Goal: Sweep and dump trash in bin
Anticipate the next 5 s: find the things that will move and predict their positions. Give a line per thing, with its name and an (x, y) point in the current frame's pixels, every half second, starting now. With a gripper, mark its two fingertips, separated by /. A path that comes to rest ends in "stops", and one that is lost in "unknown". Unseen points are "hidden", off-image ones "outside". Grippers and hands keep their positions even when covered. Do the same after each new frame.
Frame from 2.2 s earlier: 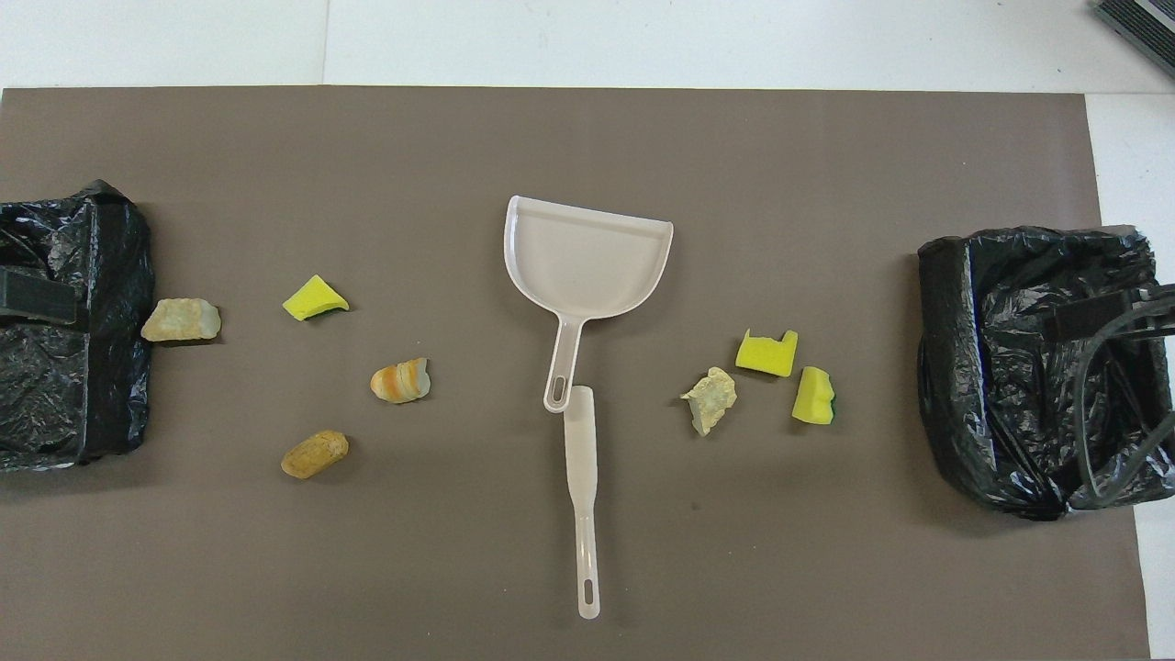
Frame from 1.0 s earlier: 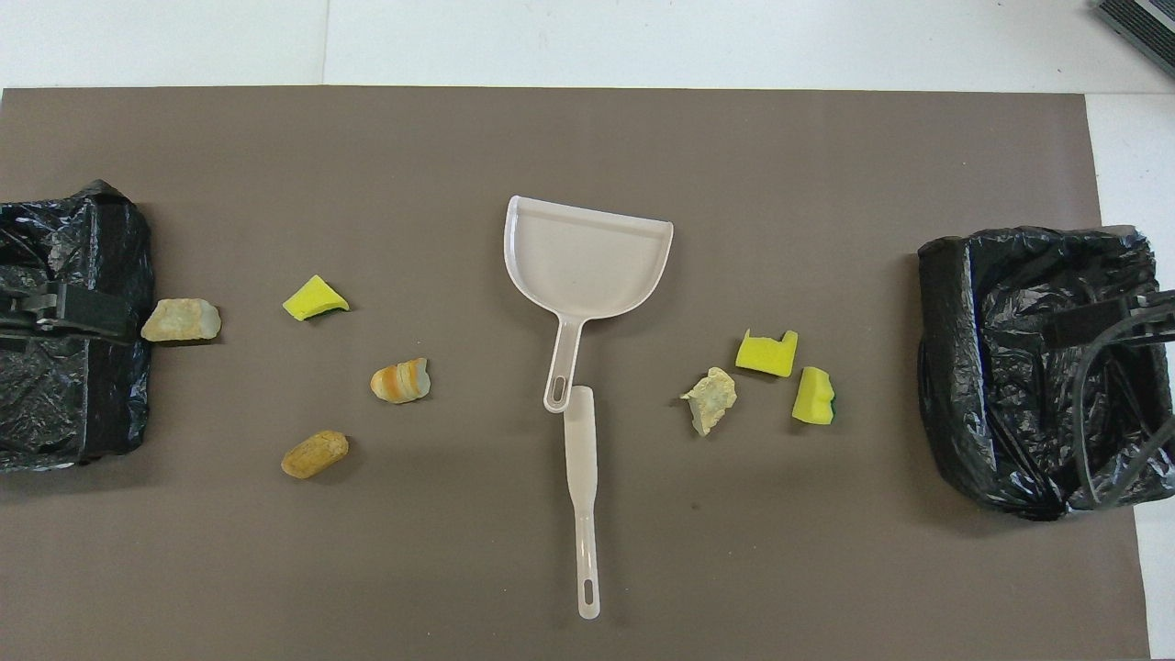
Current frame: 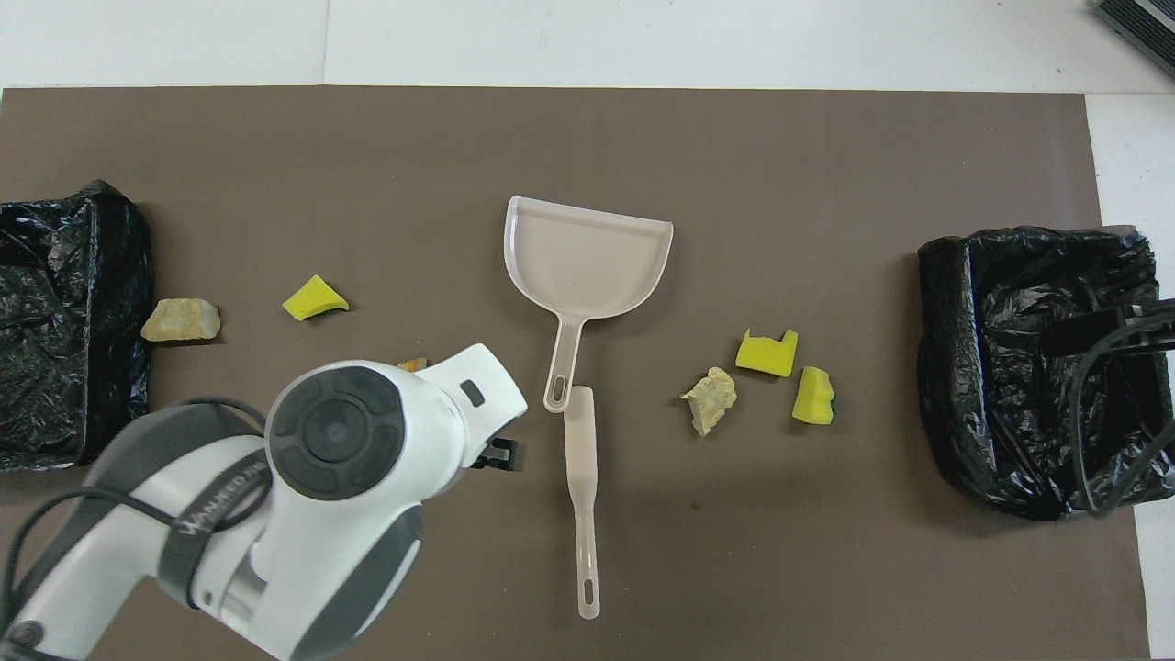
beige hand brush: (582, 494) (582, 494) (582, 494) (581, 495) (557, 497) (451, 458) (295, 380) (176, 339) (168, 343) (207, 358) (202, 339)
pale bread chunk: (182, 321) (182, 321) (182, 321) (182, 321) (182, 321) (182, 321) hidden hidden (195, 330) (216, 343) (237, 351)
robot's left gripper: (503, 451)/(424, 439) (603, 505)/(531, 494) (610, 530)/(541, 519) (596, 536)/(557, 529) (572, 543)/(553, 540) (482, 511)/(461, 510) (302, 423)/(280, 421) (149, 379)/(125, 378) (160, 377)/(139, 375) (210, 405)/(193, 401) (183, 362)/(164, 356)
robot's right gripper: (1153, 333)/(1051, 343) (1150, 337)/(1048, 346) (1142, 343)/(1042, 353) (1114, 347)/(1015, 359) (991, 330)/(894, 335) (797, 293)/(714, 284) (700, 298)/(625, 286) (616, 357)/(545, 353) (607, 357)/(538, 355) (596, 370)/(547, 367) (583, 362)/(559, 360)

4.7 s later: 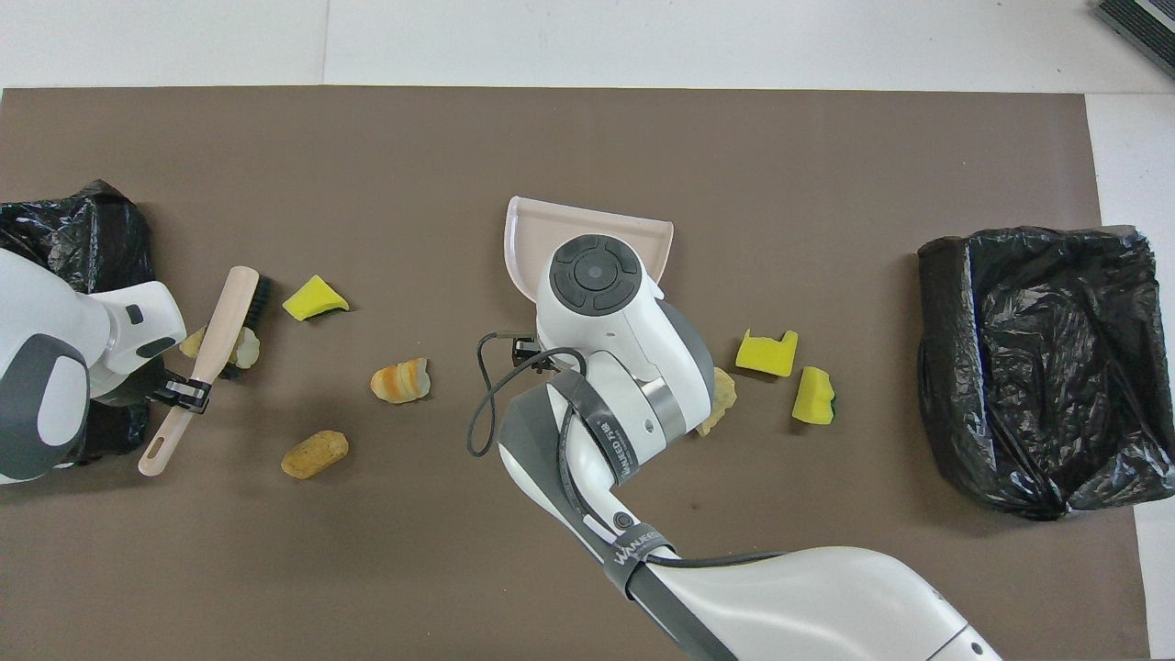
beige dustpan: (586, 272) (580, 261) (575, 247) (587, 269) (603, 313) (591, 373) (575, 405) (569, 400) (562, 397) stops
beige hand brush: (211, 360) (198, 329) (184, 355) (235, 384) (275, 394) (303, 399) (337, 402) (331, 371) (301, 309) (307, 303) (324, 374)
pale bread chunk: (220, 345) (244, 353) (253, 356) (300, 355) (333, 353) (360, 351) (399, 357) (422, 365) stops
yellow sponge wedge: (314, 297) (314, 297) (314, 297) (320, 299) (329, 299) (352, 296) (380, 295) (385, 285) (374, 270) (378, 278) (404, 320)
orange striped croissant piece: (400, 380) (400, 380) (400, 380) (400, 380) (400, 380) (400, 380) (417, 391) (435, 404) stops
robot's left gripper: (204, 396)/(186, 391) (177, 363)/(157, 359) (165, 409)/(145, 410) (251, 420)/(232, 419) (294, 434)/(275, 435) (293, 435)/(275, 435) (354, 447)/(336, 444) (307, 408)/(288, 403) (297, 347)/(279, 340) (303, 340)/(286, 333) (314, 412)/(296, 404)
robot's right gripper: (585, 372)/(553, 370) (589, 344)/(565, 342) (644, 340)/(618, 346) (672, 341)/(655, 359) (730, 313)/(729, 338) (706, 365)/(708, 390) (689, 381)/(690, 406) (689, 381)/(689, 406) (678, 382)/(678, 406) stops

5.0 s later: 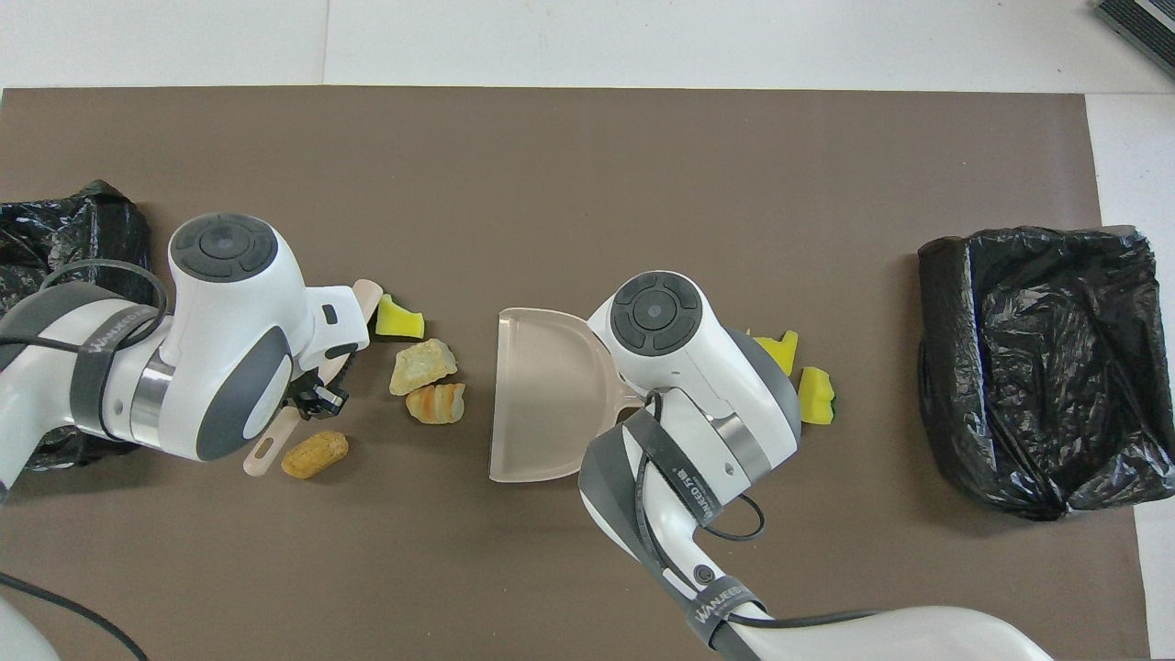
beige dustpan: (560, 397) (560, 397) (560, 397) (560, 397) (558, 401) (557, 411) (558, 417) (560, 419) (566, 424) (566, 424) (574, 410)
beige hand brush: (318, 371) (393, 410) (469, 433) (478, 429) (332, 429) (241, 474) (279, 508) (342, 501) (428, 489) (516, 474) (470, 482)
pale bread chunk: (422, 365) (458, 391) (524, 409) (549, 417) (554, 425) (557, 434) (560, 439) (562, 441) (565, 446) (589, 437) (599, 427)
yellow sponge wedge: (398, 318) (460, 349) (525, 369) (543, 371) (541, 377) (538, 387) (540, 395) (542, 397) (551, 398) (587, 387) (597, 377)
orange striped croissant piece: (435, 404) (449, 428) (489, 449) (497, 453) (493, 458) (492, 467) (492, 472) (492, 472) (498, 472) (558, 477) (566, 465)
brown nugget: (314, 454) hidden hidden hidden (314, 454) (314, 454) (331, 451) (379, 437) (449, 424) (551, 393) (561, 384)
robot's left gripper: (310, 406)/(292, 398) (380, 452)/(361, 445) (466, 470)/(448, 465) (495, 476)/(477, 473) (336, 471)/(317, 471) (233, 510)/(211, 512) (290, 546)/(269, 549) (357, 539)/(337, 542) (449, 526)/(431, 531) (526, 512)/(508, 511) (508, 520)/(489, 520)

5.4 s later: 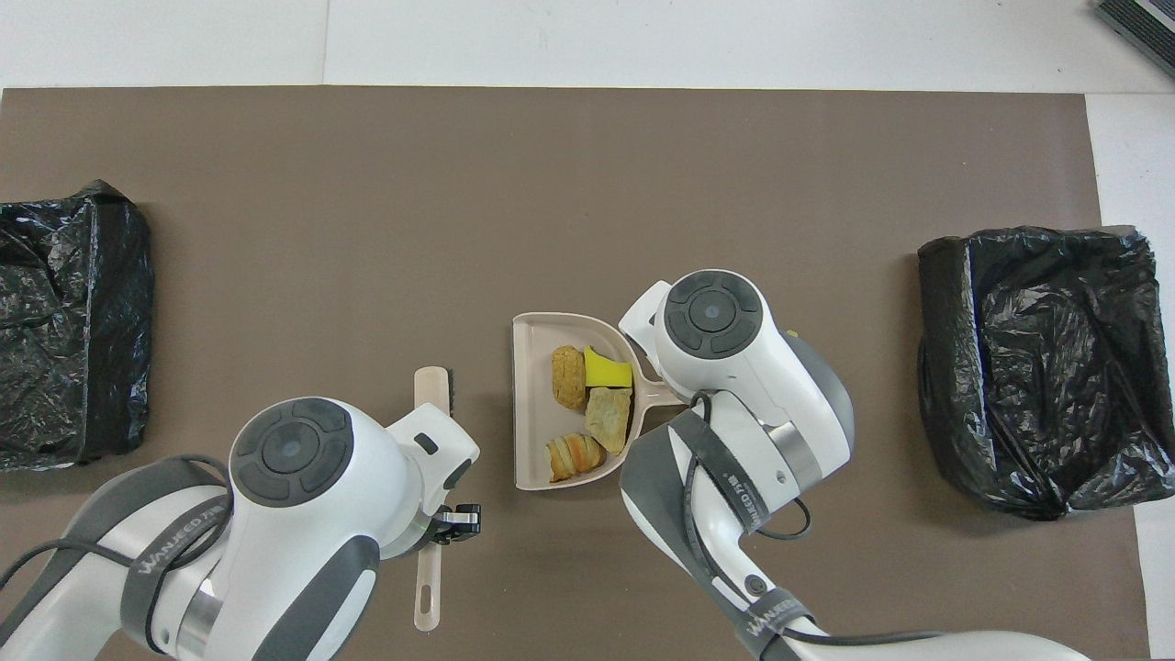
beige dustpan: (582, 398) (711, 321) (944, 294) (1126, 323) (1173, 352) (1173, 361) (1173, 362) (1173, 360) (1151, 352) (1095, 335) (881, 280)
beige hand brush: (431, 488) (458, 521) (511, 560) (535, 568) stops
pale bread chunk: (608, 419) (734, 353) (961, 334) (1136, 359) (1163, 383) (1097, 398) (1095, 413) (1095, 416) hidden hidden hidden
yellow sponge wedge: (606, 369) (739, 298) (974, 276) (1131, 290) hidden (1160, 334) (1148, 338) (1126, 340) hidden hidden hidden
orange striped croissant piece: (573, 455) (682, 385) (892, 359) (1070, 386) (1116, 409) (1035, 388) (1030, 398) (1028, 398) (1028, 398) (1028, 398) hidden
brown nugget: (569, 376) (697, 298) (925, 271) (1097, 302) (1123, 332) (1053, 327) (1049, 321) (1048, 321) hidden hidden hidden
robot's left gripper: (446, 531)/(424, 532) (457, 555)/(436, 555) (543, 612)/(524, 613) (557, 611)/(518, 613) (510, 502)/(439, 516) (354, 407)/(285, 408) (282, 371)/(202, 371) (207, 345)/(121, 350) (144, 348)/(52, 357) (117, 349)/(16, 356) (122, 348)/(21, 353)
robot's right gripper: (699, 382)/(701, 406) (804, 338)/(801, 364) (1094, 313)/(1088, 340) outside outside outside outside outside outside outside (1009, 381)/(981, 401)

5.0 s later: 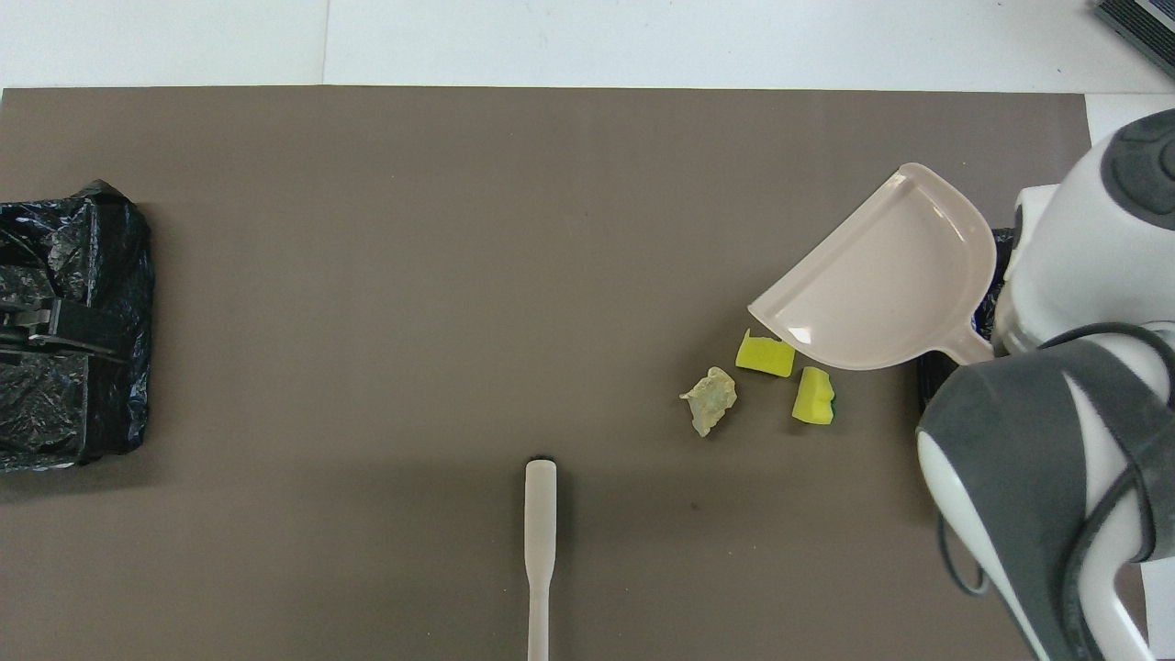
beige dustpan: (898, 281) (692, 269) (589, 274) (551, 277) (534, 288) stops
beige hand brush: (540, 566) (540, 566) (540, 566) (540, 566) (540, 566) (540, 566) (540, 566) (540, 566) (540, 565) (547, 559) (587, 534)
robot's right gripper: (1036, 377)/(1009, 399) (743, 382)/(714, 387) (602, 377)/(576, 377) (561, 375)/(537, 375) (548, 387)/(524, 386) (586, 391)/(515, 394) (606, 512)/(526, 523) (597, 617)/(522, 621) (582, 623)/(523, 623) (557, 623)/(538, 623) (594, 606)/(572, 605)

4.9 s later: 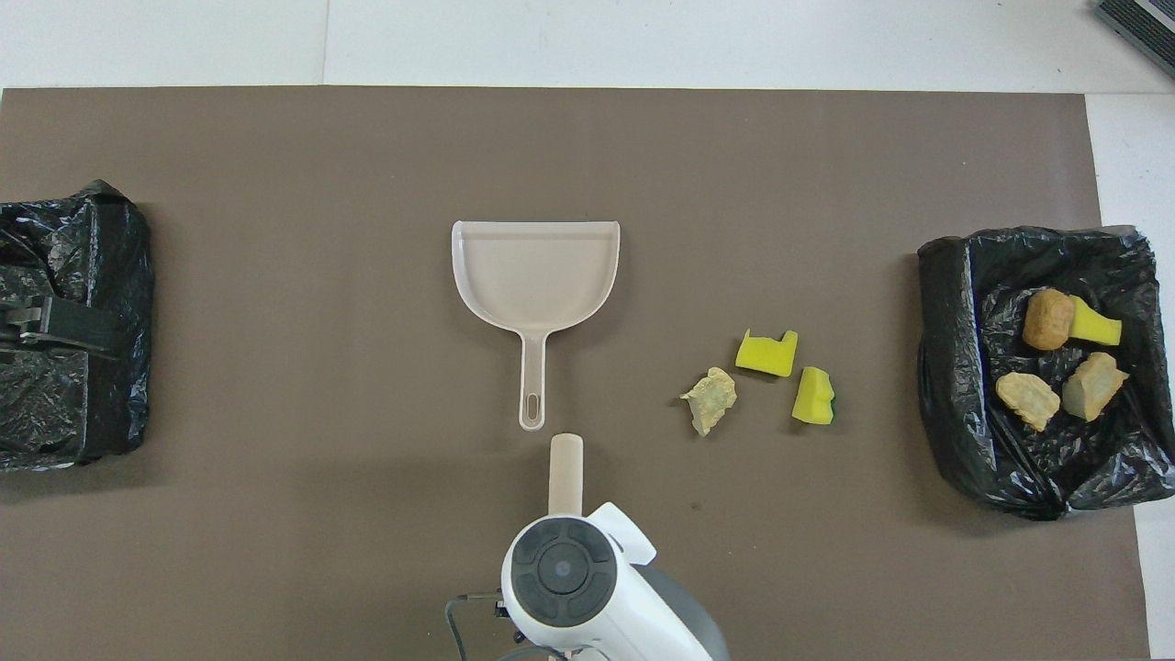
beige hand brush: (562, 547) (670, 492) (778, 437) (847, 405) (883, 357) (865, 383) (827, 398) (816, 396) (842, 381) (846, 388) (843, 398)
notched yellow sponge piece: (767, 353) (767, 353) (767, 353) (767, 353) (767, 353) (767, 353) (747, 355) (731, 352) stops
small yellow-green sponge piece: (813, 397) (813, 397) (813, 397) (813, 397) (813, 397) (813, 397) (784, 406) (760, 413) stops
robot's left gripper: (113, 345)/(12, 352) (113, 345)/(11, 352) (112, 345)/(11, 352) (111, 345)/(10, 352) (111, 346)/(10, 352) (111, 346)/(10, 352) (249, 353)/(161, 350) (476, 394)/(403, 392) (570, 402)/(502, 403) (566, 406)/(529, 404) (557, 403)/(533, 401)
robot's right gripper: (571, 614)/(550, 613) (704, 581)/(680, 581) (803, 505)/(779, 507) (912, 434)/(890, 438) (917, 405)/(896, 410) (898, 433)/(879, 438) (836, 455)/(817, 459) (840, 438)/(820, 440) (880, 428)/(860, 432) (879, 431)/(859, 435) (863, 458)/(843, 460)

